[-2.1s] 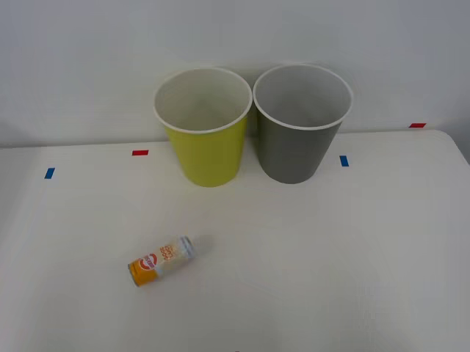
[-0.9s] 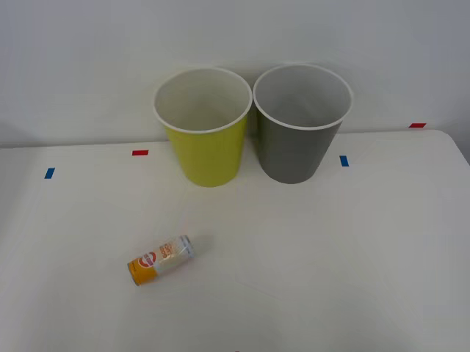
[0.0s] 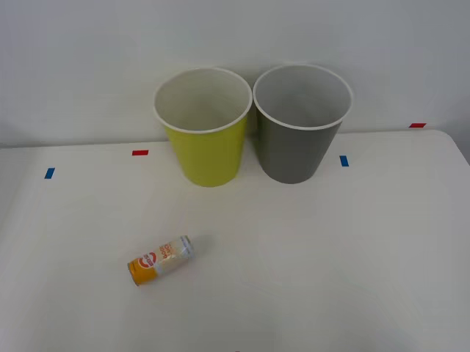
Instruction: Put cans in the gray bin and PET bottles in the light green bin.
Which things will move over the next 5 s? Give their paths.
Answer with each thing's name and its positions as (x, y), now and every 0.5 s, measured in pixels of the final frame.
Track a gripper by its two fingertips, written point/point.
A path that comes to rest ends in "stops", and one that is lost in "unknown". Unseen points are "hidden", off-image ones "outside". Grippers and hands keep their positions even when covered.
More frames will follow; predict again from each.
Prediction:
robot's left gripper: outside outside outside outside outside outside outside outside outside (95, 345)/(44, 319) (105, 317)/(57, 288)

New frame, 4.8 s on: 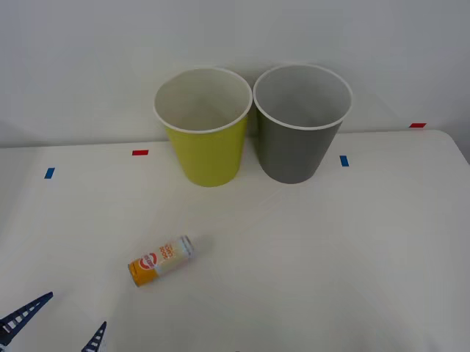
robot's left gripper: (101, 327)/(52, 299) (109, 303)/(62, 274) (115, 288)/(67, 258) (121, 268)/(74, 241) (123, 257)/(78, 230) (129, 256)/(91, 222) (137, 276)/(110, 231) (155, 271)/(131, 226) (166, 272)/(140, 232) (176, 273)/(149, 236) (180, 272)/(153, 235)

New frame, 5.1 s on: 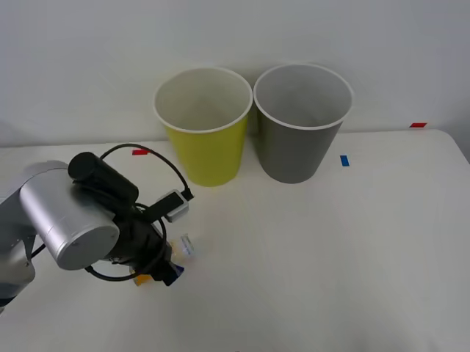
orange and white drink can: (162, 260) (162, 260) (162, 260) (162, 260) (162, 260) (167, 254) (172, 249) (171, 236) (162, 203) (148, 164) (136, 147)
robot's left gripper: (180, 270)/(153, 234) (183, 270)/(156, 235) (190, 273)/(163, 240) (193, 273)/(165, 242) (190, 271)/(166, 243) (183, 260)/(178, 254) (188, 249)/(188, 248) (191, 228)/(191, 228) (178, 194)/(177, 194) (164, 142)/(163, 141) (155, 127)/(154, 127)

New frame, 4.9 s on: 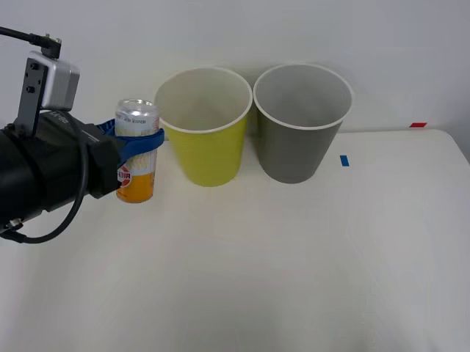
orange and white drink can: (137, 150) (135, 138) (151, 88) (170, 38) (225, 13) (266, 10) (303, 15) (338, 20) (330, 52) (318, 90) (310, 130)
robot's left gripper: (154, 129)/(153, 128) (154, 117)/(153, 117) (144, 52)/(143, 52) (186, 9)/(185, 9) outside outside outside outside outside outside (365, 6)/outside

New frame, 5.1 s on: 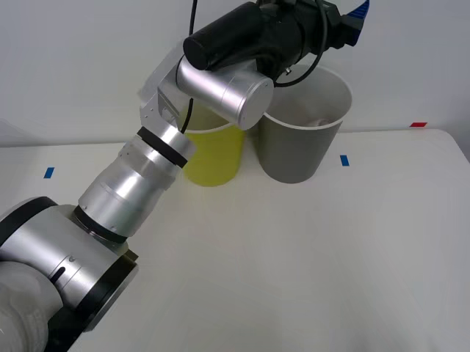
robot's left gripper: (364, 5)/outside (358, 10)/outside (297, 36)/(241, 9) (200, 74)/(142, 49) (144, 119)/(85, 100) (107, 162)/(46, 151) (86, 198)/(18, 190) (83, 254)/(14, 246) (77, 309)/(4, 306) (69, 330)/outside (69, 330)/outside

